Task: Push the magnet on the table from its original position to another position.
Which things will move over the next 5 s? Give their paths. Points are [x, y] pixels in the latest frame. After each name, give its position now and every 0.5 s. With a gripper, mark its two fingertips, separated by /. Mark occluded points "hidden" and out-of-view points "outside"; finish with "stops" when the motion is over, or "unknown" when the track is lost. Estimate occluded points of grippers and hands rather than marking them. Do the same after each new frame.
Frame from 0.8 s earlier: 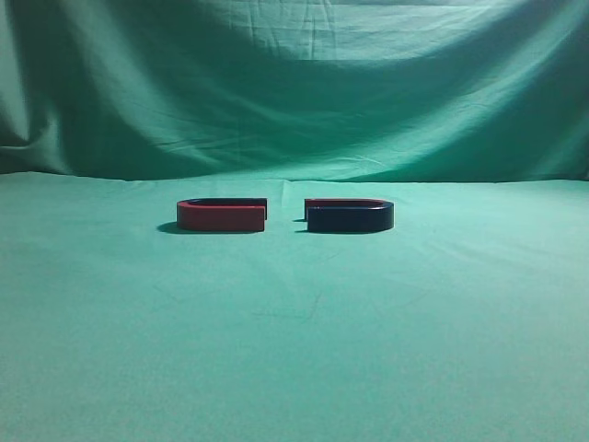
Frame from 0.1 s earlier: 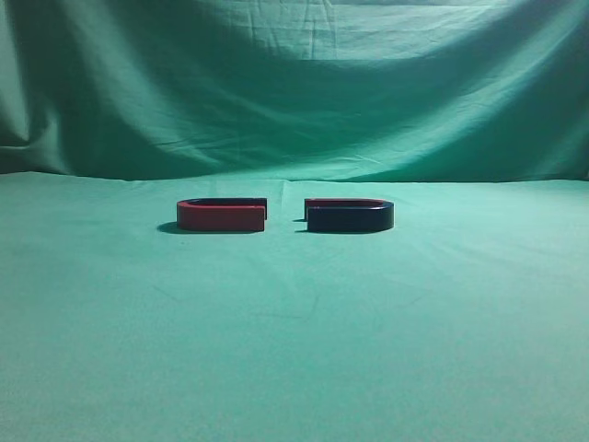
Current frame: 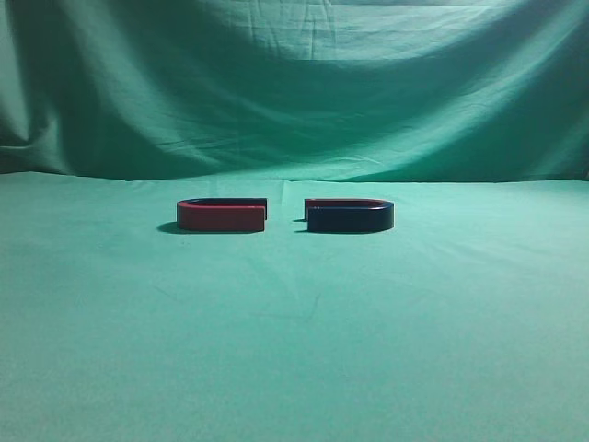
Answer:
dark blue and red horseshoe magnet: [349, 215] [349, 215] [349, 215] [349, 215] [349, 215] [349, 215] [348, 215] [342, 215] [310, 215] stops
robot's right gripper: outside outside outside outside [534, 74]/[534, 74] [431, 186]/[431, 186] [412, 212]/[412, 212] [395, 209]/[395, 209] [364, 203]/[364, 203] [383, 30]/[383, 30] outside

